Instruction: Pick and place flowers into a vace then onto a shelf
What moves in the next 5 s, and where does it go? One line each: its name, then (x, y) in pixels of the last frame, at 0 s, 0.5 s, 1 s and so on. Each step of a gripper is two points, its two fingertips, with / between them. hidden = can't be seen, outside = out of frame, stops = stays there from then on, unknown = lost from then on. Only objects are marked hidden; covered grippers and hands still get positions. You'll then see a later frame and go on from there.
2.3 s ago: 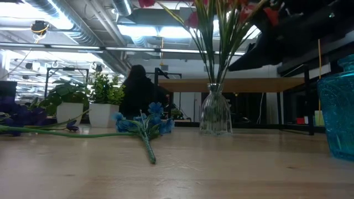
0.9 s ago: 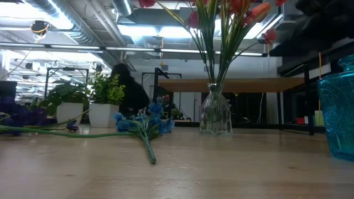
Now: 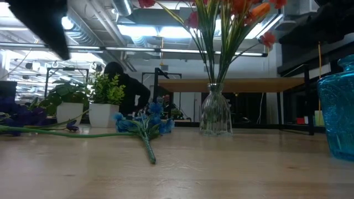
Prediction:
red tulip with long green stem: (36, 132) (36, 132) (36, 132) (36, 132) (35, 133) (32, 135) (27, 138) hidden (55, 49) (78, 54) (123, 38)
purple flower bunch: (19, 118) (19, 118) (19, 118) (19, 118) (19, 118) (18, 119) (13, 120) stops
robot's left gripper: (67, 60)/(65, 56) outside outside outside outside outside outside outside outside (37, 69)/(37, 69) (107, 43)/(107, 43)
robot's right gripper: (285, 39)/(282, 41) (285, 44)/(282, 45) (284, 47)/(281, 49) (284, 47)/(281, 49) (284, 47)/(281, 49) (284, 47)/(281, 49) (284, 47)/(281, 49) (284, 47)/(281, 49) (284, 47)/(281, 49) (283, 43)/(280, 45) (288, 25)/(284, 29)

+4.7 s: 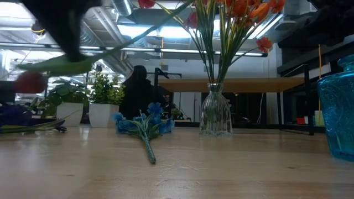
red tulip with long green stem: (93, 57) (144, 25) hidden hidden hidden hidden (210, 2) (205, 2) (198, 2) (191, 2) (185, 2)
robot's left gripper: (74, 62)/(74, 62) (129, 27)/(129, 27) (157, 8)/(156, 8) outside outside outside outside outside outside outside outside
robot's right gripper: (283, 43)/(280, 45) (291, 6)/(285, 11) outside/(269, 3) outside outside outside outside outside outside outside outside

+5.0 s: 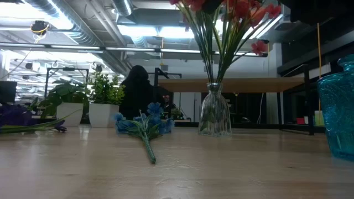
red tulip with long green stem: (185, 2) (159, 6) (132, 10) (117, 14) hidden hidden (290, 19) (336, 15) (352, 28) (353, 33) hidden
robot's left gripper: outside outside outside (116, 1)/(115, 1) (140, 115)/(140, 115) (164, 38)/(164, 38) (126, 14)/(126, 14) (135, 14)/(135, 14) stops

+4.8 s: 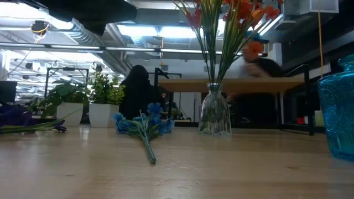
robot's left gripper: (135, 15)/(135, 15) (135, 15)/(135, 15) (135, 15)/(135, 15) (133, 13)/(133, 13) (133, 15)/(133, 15) (103, 43)/(103, 43) outside outside outside outside outside
robot's right gripper: outside outside outside outside outside outside outside (337, 4)/(334, 5) (345, 5)/(341, 7) stops

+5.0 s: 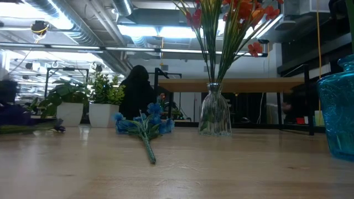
purple flower bunch: (11, 119) (23, 119) (33, 119) hidden hidden hidden hidden hidden hidden hidden hidden
robot's right gripper: (345, 4)/(341, 6) (345, 5)/(341, 7) (345, 4)/(341, 6) (345, 3)/(341, 5) outside/(341, 2) outside outside outside outside outside outside

